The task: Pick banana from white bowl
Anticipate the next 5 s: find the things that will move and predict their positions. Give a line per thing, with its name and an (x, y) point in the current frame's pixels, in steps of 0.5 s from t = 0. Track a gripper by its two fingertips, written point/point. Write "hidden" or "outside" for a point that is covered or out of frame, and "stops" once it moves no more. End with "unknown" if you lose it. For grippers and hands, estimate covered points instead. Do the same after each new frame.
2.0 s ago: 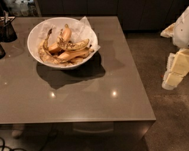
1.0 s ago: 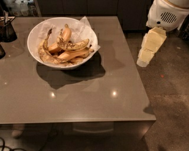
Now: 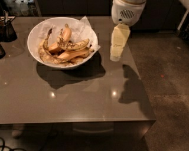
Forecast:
robot gripper: (115, 59)/(118, 24) (110, 57)/(114, 23) (98, 53)/(103, 22) (88, 50)/(94, 22) (80, 49)/(88, 23) (74, 49)/(84, 24) (70, 50)/(81, 26) (67, 51)/(78, 28) (67, 52)/(76, 30) (67, 53)/(76, 32) (66, 53)/(75, 32)

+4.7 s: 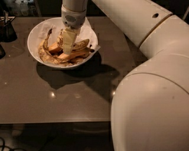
brown-spotted banana: (71, 44) (71, 44) (71, 44) (71, 44) (71, 44) (71, 44) (71, 44) (72, 42) (72, 41) (71, 37) (69, 35)
robot gripper: (67, 53)/(76, 32) (67, 53)/(75, 33) (68, 52)/(74, 33) (68, 52)/(74, 34) (69, 53)/(74, 36) (69, 52)/(73, 38) (69, 52)/(73, 40) (70, 50)/(72, 40) (71, 50)/(73, 40) (70, 47)/(72, 36) (69, 45)/(71, 35)

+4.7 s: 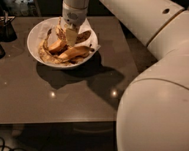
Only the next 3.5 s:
brown-spotted banana: (71, 35) (68, 34) (62, 35) (54, 36) (46, 37) (37, 46) (34, 51) (32, 53)
robot gripper: (70, 46)/(72, 35) (68, 45)/(70, 35) (63, 46)/(65, 35) (56, 48)/(58, 37) (49, 50)/(51, 38) (41, 58)/(43, 47) (38, 63)/(40, 51) (36, 65)/(39, 53)

